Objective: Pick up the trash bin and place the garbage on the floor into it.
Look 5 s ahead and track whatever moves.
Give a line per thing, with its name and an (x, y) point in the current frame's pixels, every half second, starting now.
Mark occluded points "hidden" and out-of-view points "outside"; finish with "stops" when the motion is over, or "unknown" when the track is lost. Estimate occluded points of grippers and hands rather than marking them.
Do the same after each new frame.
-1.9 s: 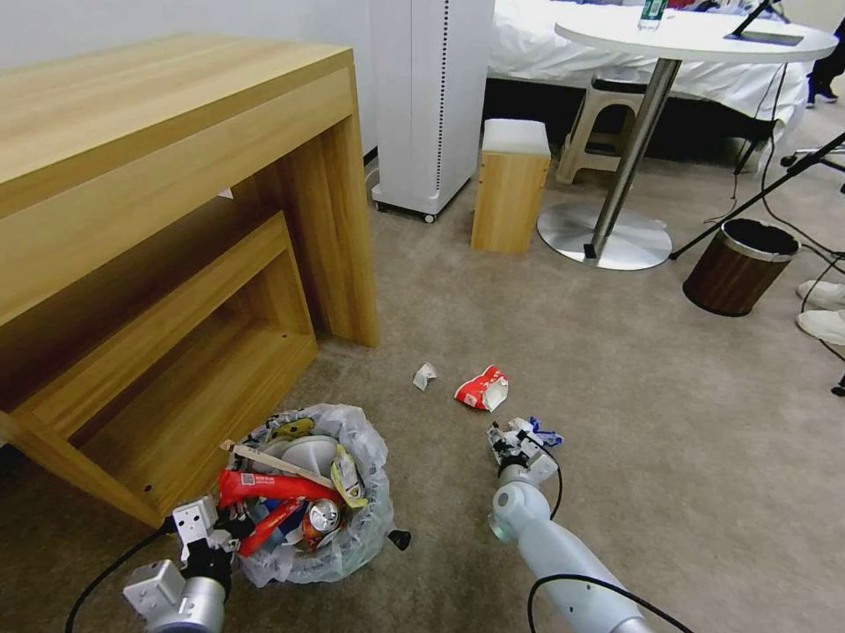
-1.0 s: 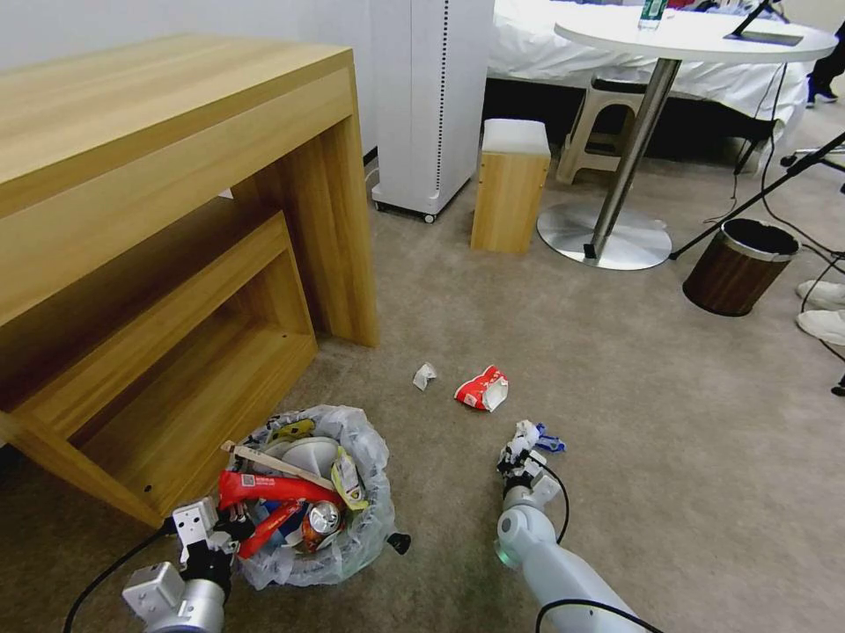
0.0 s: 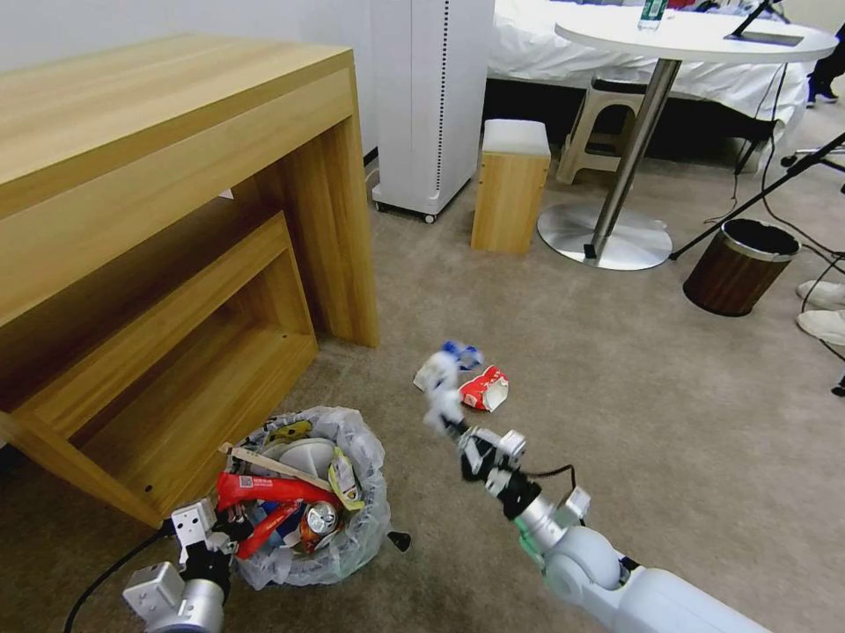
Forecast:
crushed white and blue plastic bottle: (449, 380) (380, 422) (345, 438) (330, 446) (320, 451) (323, 455) (327, 455) (328, 458) (329, 464) (330, 473) (328, 478)
robot's right gripper: (458, 409) (401, 468) (367, 481) (357, 482) (345, 489) (347, 494) (351, 498) (357, 482) (377, 381) (490, 309) (562, 310)

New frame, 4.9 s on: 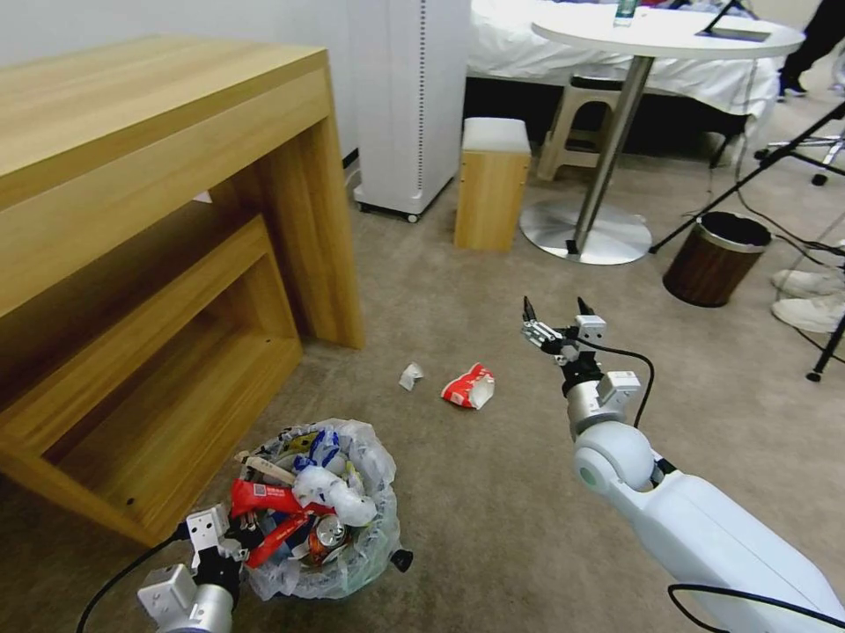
trash bin with plastic liner: (318, 509) (308, 500) (297, 497) (285, 502) (284, 504) (283, 505) (284, 511) (281, 508) (280, 507) (284, 508) (288, 509)
crushed white and blue plastic bottle: (330, 480) (319, 470) (307, 466) (296, 471) (294, 471) (294, 473) stops
crushed red paper cup: (469, 388) (455, 386) (446, 385) (446, 385) (446, 399) (449, 423) (450, 450) (452, 464) (453, 471) stops
crumpled white paper scrap: (411, 377) (396, 378) (387, 378) (387, 378) (386, 392) (385, 414) (383, 441) (383, 454) stops
robot's left gripper: (246, 499) (236, 492) (214, 495) (207, 498) (205, 499) (202, 497) (210, 494) (204, 493) (203, 495) (204, 498) (209, 501)
robot's right gripper: (557, 308) (577, 308) (587, 307) (577, 311) (574, 314) (572, 315) (570, 314) (561, 314) (558, 314) (544, 336) (506, 440)

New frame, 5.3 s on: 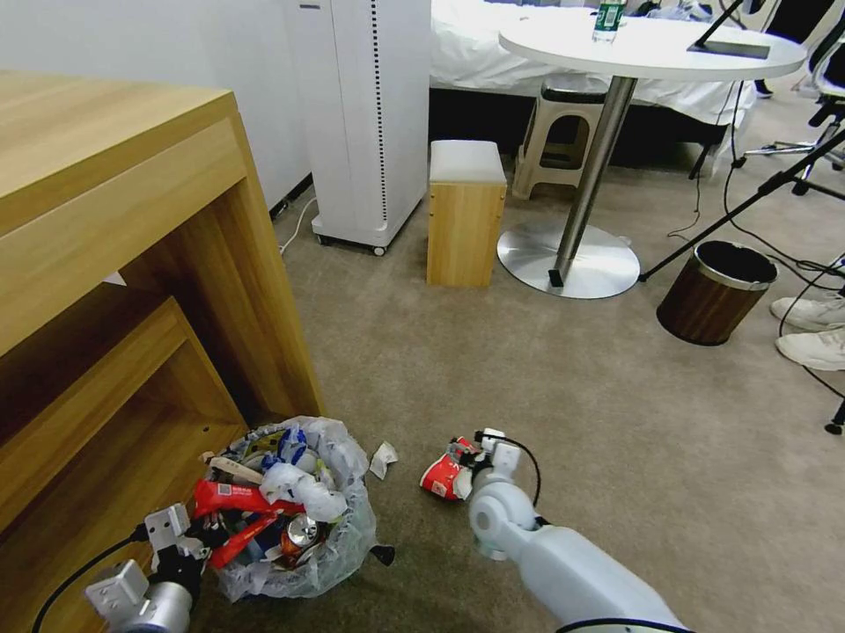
crushed white and blue plastic bottle: (300, 479) (301, 477) (303, 475) (303, 472) (302, 471) (306, 468) (309, 467) (311, 467) (312, 466) (310, 466) (298, 473)
crushed red paper cup: (453, 471) (453, 471) (453, 471) (445, 444) (390, 443) (332, 467) (314, 480) (313, 485) (312, 488) (311, 488) (299, 495)
robot's right gripper: (479, 449) (462, 468) (460, 482) (458, 446) (428, 441) (367, 453) (345, 506) (345, 477) (333, 474) (340, 438) (396, 384)

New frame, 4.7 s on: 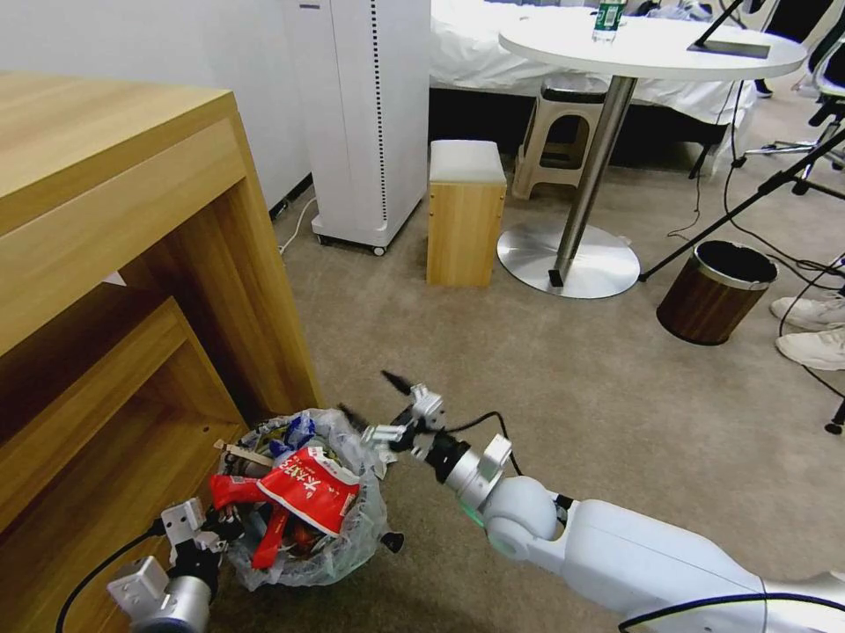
trash bin with plastic liner: (302, 500) (284, 513) (262, 528) (251, 537) (256, 533) (261, 527) (267, 523) (273, 517) stops
crushed white and blue plastic bottle: (309, 466) (291, 477) (271, 489) (260, 496) (264, 491) (271, 485) (276, 481) (281, 476) stops
crushed red paper cup: (310, 488) (292, 500) (272, 513) (261, 521) (267, 516) (272, 512) (277, 508) (283, 504) stops
robot's left gripper: (228, 494) (206, 508) (170, 531) (169, 534) (174, 530) (179, 524) (184, 520) (191, 512) stops
robot's right gripper: (371, 396) (400, 382) (405, 375) (433, 399) (406, 432) (410, 449) (400, 453) (392, 461) (393, 461) (400, 463) (394, 457)

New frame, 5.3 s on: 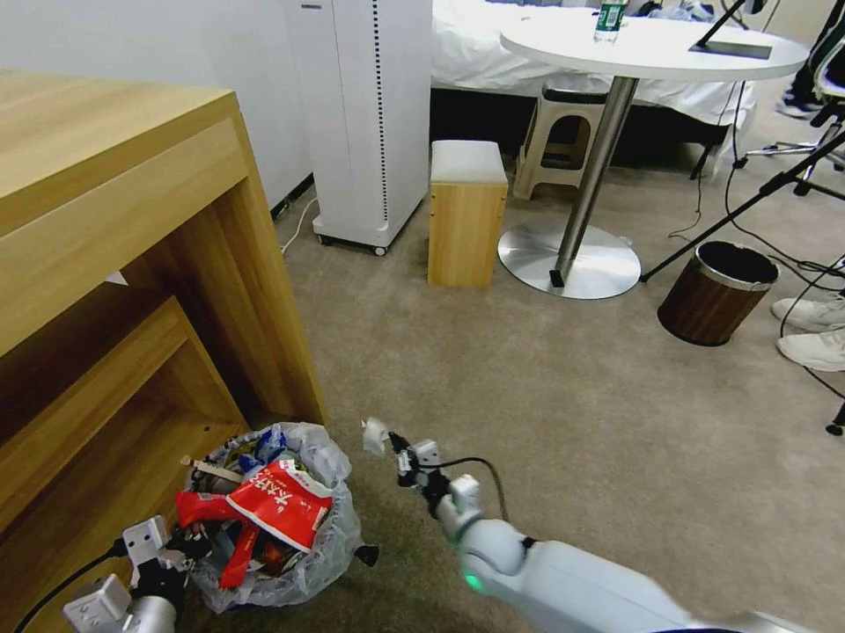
trash bin with plastic liner: (272, 517) (274, 516) (277, 515) (279, 515) (279, 516) (282, 518) (284, 521) (286, 527) (288, 539) (288, 532) (285, 529)
crushed white and blue plastic bottle: (280, 477) (282, 476) (285, 475) (287, 474) (287, 476) (289, 476) (291, 479) (292, 485) (293, 496) (289, 489) (288, 484)
crushed red paper cup: (281, 502) (284, 501) (286, 499) (288, 497) (291, 492) (293, 496) (293, 503) (293, 508) (293, 517) (290, 506) (290, 499)
crumpled white paper scrap: (375, 437) (352, 461) (329, 486) (309, 509) (304, 520) (312, 541) (318, 555) (316, 560) (314, 564) (312, 550) (312, 543)
robot's left gripper: (194, 513) (195, 516) (197, 511) (200, 510) (202, 510) (204, 511) (207, 512) (207, 519) (213, 536) (213, 533) (200, 526)
robot's right gripper: (395, 439) (361, 440) (325, 508) (332, 496) (325, 493) (328, 484) (335, 459) (377, 362) (427, 325) (459, 315) (463, 316)

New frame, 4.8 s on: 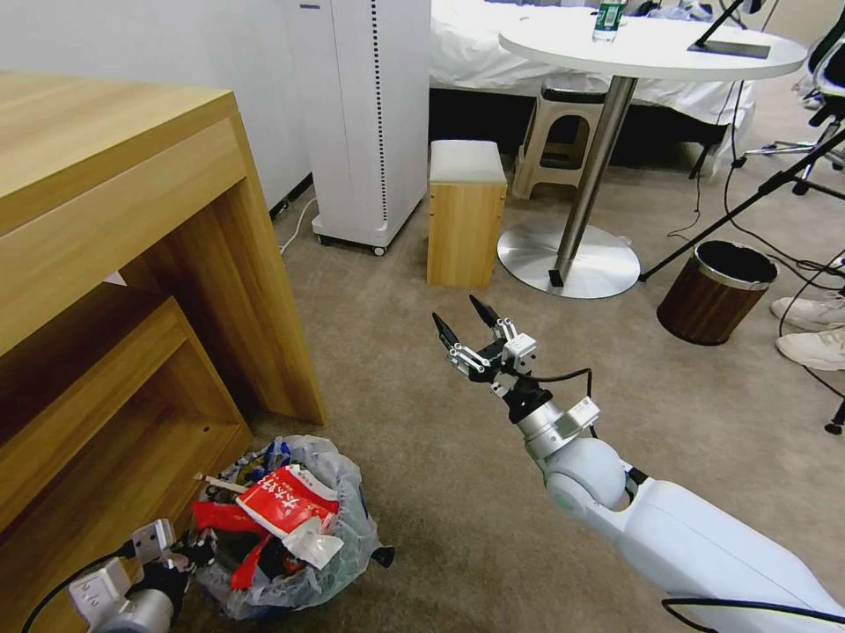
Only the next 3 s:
robot's left gripper: (203, 530) (192, 524) (163, 517) (177, 479) (177, 463) (179, 468) (163, 473)
robot's right gripper: (461, 317) (468, 321) (467, 320) (562, 283) (756, 268) (663, 354) (585, 365)

